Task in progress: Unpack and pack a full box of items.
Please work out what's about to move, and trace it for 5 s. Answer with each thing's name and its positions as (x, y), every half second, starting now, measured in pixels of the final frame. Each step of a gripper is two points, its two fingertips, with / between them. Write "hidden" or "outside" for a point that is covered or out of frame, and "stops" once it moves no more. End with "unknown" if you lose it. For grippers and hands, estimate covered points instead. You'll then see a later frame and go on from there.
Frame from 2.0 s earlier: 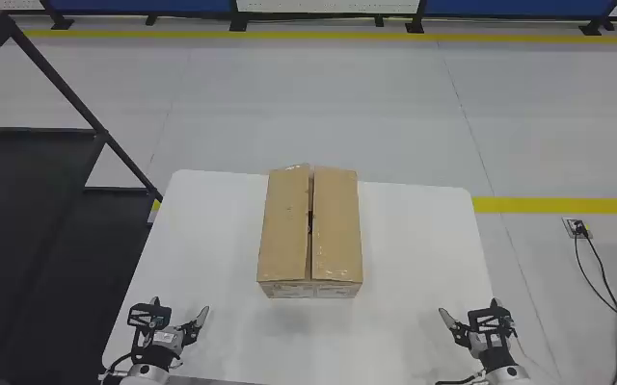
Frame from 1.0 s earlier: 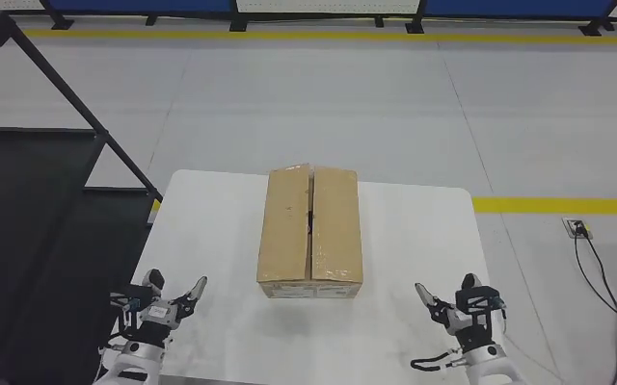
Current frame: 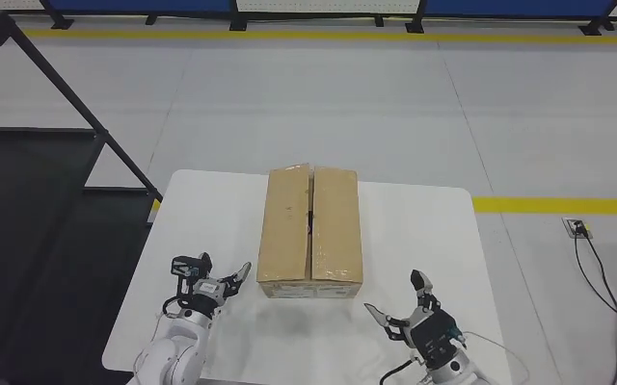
brown cardboard box: (310, 234) (317, 235) (322, 236) (321, 235) (321, 235) (321, 235) (316, 239) (316, 242) (319, 244) (325, 242) (329, 240)
robot's left gripper: (201, 255)/(251, 265) (228, 252)/(278, 268) (241, 256)/(290, 276) (250, 258)/(299, 282) (226, 255)/(275, 273) (189, 250)/(241, 258) (183, 253)/(234, 263) (223, 264)/(269, 292) (252, 265)/(296, 300) (278, 263)/(320, 303) (266, 258)/(311, 294)
robot's right gripper: (361, 309)/(415, 270) (346, 318)/(397, 269) (340, 301)/(389, 257) (342, 283)/(386, 245) (341, 272)/(380, 240) (357, 247)/(358, 247) (355, 254)/(356, 254) (351, 266)/(372, 248) (363, 285)/(423, 247) (380, 292)/(444, 253) (364, 315)/(420, 270)

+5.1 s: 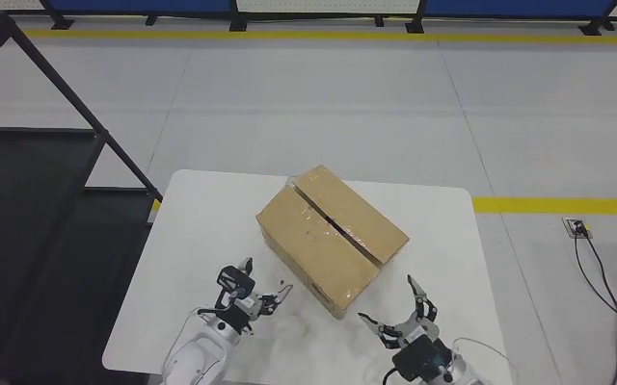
brown cardboard box: (330, 240) (330, 240) (332, 236) (335, 232) (337, 228) (338, 227) (338, 227) (338, 227) (340, 228) (344, 230) (346, 232)
robot's left gripper: (245, 257)/(292, 287) (169, 258)/(223, 264) (168, 259)/(221, 263) (167, 259)/(221, 263) (168, 259)/(221, 265) (171, 244)/(223, 250) (180, 227)/(232, 235) (203, 206)/(252, 215) (235, 201)/(279, 220) (241, 209)/(285, 232) (243, 220)/(287, 246)
robot's right gripper: (355, 319)/(410, 274) (323, 329)/(377, 288) (324, 314)/(372, 279) (341, 298)/(394, 271) (363, 280)/(420, 256) (377, 287)/(434, 255) (384, 285)/(438, 255) (399, 243)/(440, 234) (436, 230)/(469, 238) (435, 223)/(460, 234) (430, 220)/(447, 236)

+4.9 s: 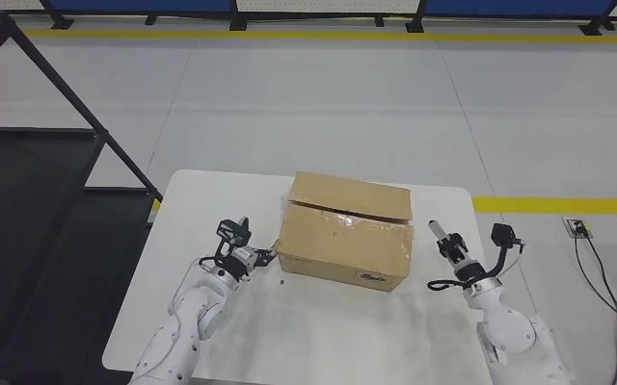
brown cardboard box: (346, 232) (348, 233) (342, 233) (333, 234) stops
robot's left gripper: (242, 218)/(285, 243) (225, 222)/(270, 244) (200, 224)/(248, 239) (214, 226)/(260, 246) (228, 230)/(273, 253) (202, 228)/(251, 245) (206, 214)/(253, 236) (230, 204)/(272, 230) (232, 197)/(276, 219) (216, 196)/(264, 209) (232, 199)/(277, 220)
robot's right gripper: (430, 221)/(447, 237) (418, 190)/(429, 214) (398, 184)/(406, 207) (388, 191)/(396, 212) (388, 194)/(396, 213) (406, 187)/(410, 208) (426, 194)/(428, 211) (432, 198)/(432, 215) (436, 202)/(437, 219) stops

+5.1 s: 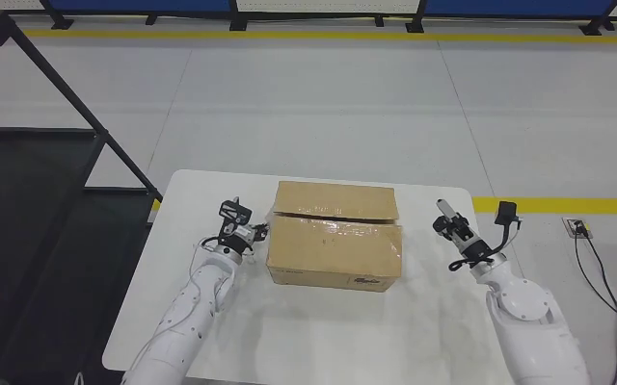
robot's left gripper: (232, 198)/(278, 217) (218, 193)/(268, 204) (207, 200)/(259, 209) (198, 211)/(251, 219) (187, 221)/(240, 227) (180, 234)/(233, 241) (166, 244)/(221, 252) (149, 253)/(204, 260) (143, 248)/(199, 249) (152, 242)/(207, 247) (174, 231)/(219, 238)
robot's right gripper: (440, 200)/(440, 218) (442, 201)/(441, 219) (444, 201)/(443, 219) (442, 201)/(442, 218) (442, 201)/(442, 218) (438, 202)/(439, 219) (430, 203)/(435, 218) (432, 204)/(438, 218) (429, 204)/(435, 217) (430, 203)/(433, 216) (436, 203)/(424, 216)

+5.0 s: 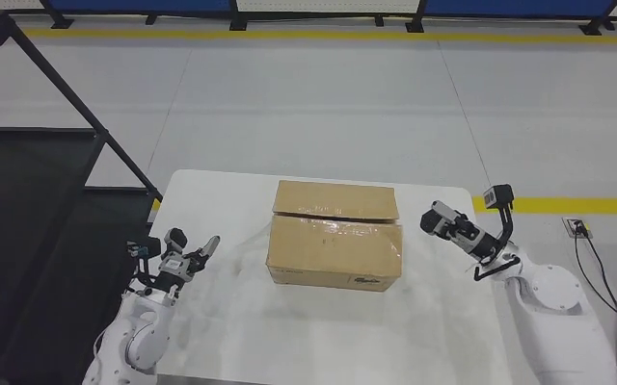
brown cardboard box: (335, 236) (335, 236) (335, 237) (335, 243) (334, 251) (334, 252) (334, 252) (335, 244) stops
robot's left gripper: (174, 231)/(219, 238) (189, 227)/(228, 235) (198, 224)/(236, 234) (219, 224)/(254, 247) (243, 250)/(276, 289) stops
robot's right gripper: (436, 203)/(424, 216) (422, 217)/(412, 222) (414, 220)/(397, 225) (418, 268)/(392, 259) (389, 314)/(377, 296) (415, 239)/(384, 251) (387, 206)/(375, 236) (397, 149)/(380, 181) (388, 142)/(377, 173) (382, 128)/(379, 162) (374, 128)/(382, 164)

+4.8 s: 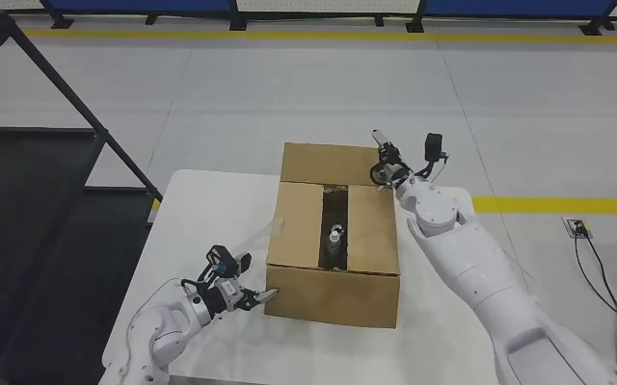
robot's left gripper: (245, 253)/(278, 292) (245, 253)/(278, 292) (245, 253)/(278, 292) (245, 253)/(278, 292) (245, 253)/(278, 292) (237, 246)/(272, 283) (204, 241)/(243, 272) (208, 241)/(245, 273) (218, 245)/(255, 280) (223, 234)/(270, 262) (194, 229)/(240, 241)
robot's right gripper: (375, 129)/(381, 164) (372, 132)/(380, 168) (373, 135)/(380, 171) (380, 119)/(379, 153) (354, 128)/(353, 158) (318, 152)/(332, 172) (297, 181)/(323, 195) (299, 196)/(324, 214) (290, 176)/(305, 199) (249, 175)/(272, 195) (246, 184)/(270, 201)

